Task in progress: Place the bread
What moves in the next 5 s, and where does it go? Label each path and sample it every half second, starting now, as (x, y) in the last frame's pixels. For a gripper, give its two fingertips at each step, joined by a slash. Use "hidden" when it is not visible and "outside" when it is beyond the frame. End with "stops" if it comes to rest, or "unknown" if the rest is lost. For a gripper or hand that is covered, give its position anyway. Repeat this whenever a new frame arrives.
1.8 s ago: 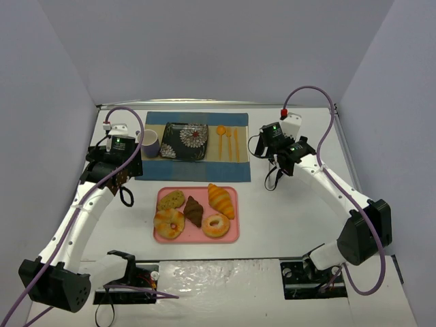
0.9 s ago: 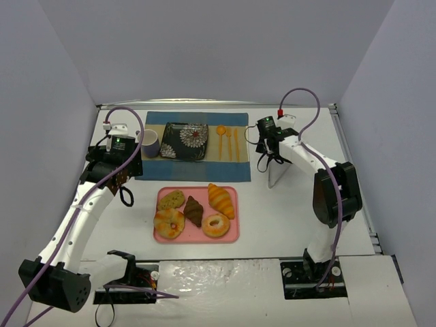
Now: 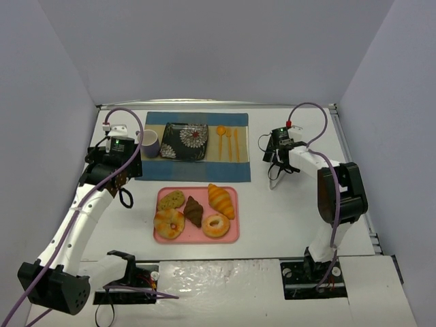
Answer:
metal tongs: (277, 169) (277, 169) (277, 169) (276, 169) (273, 173) (275, 170) (279, 164) (278, 162) (265, 173) (251, 192) (242, 203)
right gripper: (264, 161)/(287, 167) (264, 163)/(287, 168) (263, 164)/(286, 170) (267, 166)/(284, 170) (267, 169)/(280, 172) (268, 166)/(281, 168) (271, 163)/(284, 164) (270, 163)/(283, 162) (259, 176)/(270, 170) (247, 195)/(255, 186) (239, 206)/(246, 197)

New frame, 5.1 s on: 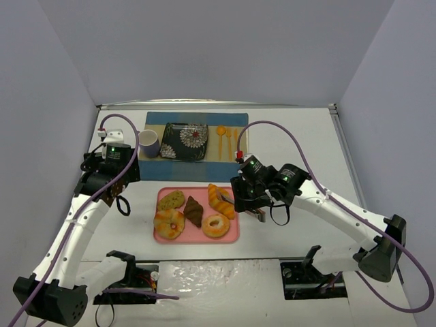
metal tongs: (241, 204) (237, 206) (233, 207) (231, 208) (229, 207) (217, 187) (197, 153) (207, 125) (202, 134) (202, 138) (204, 144)
orange striped croissant: (221, 201) (220, 201) (219, 200) (218, 200) (216, 200) (203, 173) (187, 138) (198, 112) (192, 122) (192, 129) (192, 132)
right gripper: (238, 208)/(245, 198) (232, 211)/(240, 201) (228, 212)/(236, 202) (226, 212)/(234, 203) (225, 212)/(233, 203) (214, 192)/(221, 183) (194, 158)/(202, 150) (202, 130)/(211, 122) (198, 139)/(206, 131) (197, 144)/(207, 135) (198, 151)/(210, 138)

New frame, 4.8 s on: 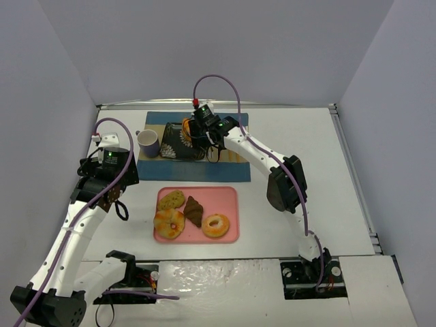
metal tongs: (202, 138) (208, 153) (213, 178) (212, 203) (208, 212) (206, 215) (204, 212) (191, 172) (190, 147) (188, 146) (187, 150)
dark brown croissant: (193, 211) (193, 211) (193, 211) (193, 211) (194, 211) (194, 209) (193, 204) (179, 160) (180, 137) (179, 138) (177, 142)
right gripper: (195, 145)/(208, 133) (203, 159)/(214, 147) (209, 184)/(218, 171) (209, 209)/(216, 195) (205, 218)/(212, 203) (203, 220)/(210, 207) (202, 217)/(208, 207) (188, 178)/(196, 169) (187, 152)/(196, 145) (185, 152)/(193, 144) (182, 156)/(193, 147)

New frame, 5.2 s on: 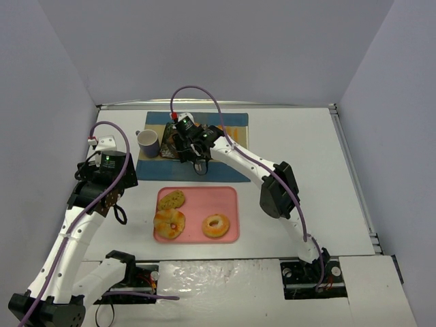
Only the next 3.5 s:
metal tongs: (187, 151) (185, 152) (188, 148) (197, 146) (224, 152) (255, 160) (267, 170) (270, 183)
right gripper: (182, 157)/(193, 148) (179, 160)/(195, 147) (180, 155)/(197, 142) (190, 153)/(206, 140) (216, 158)/(233, 148) (246, 164)/(264, 157) (258, 170)/(276, 169) (260, 178)/(281, 181)

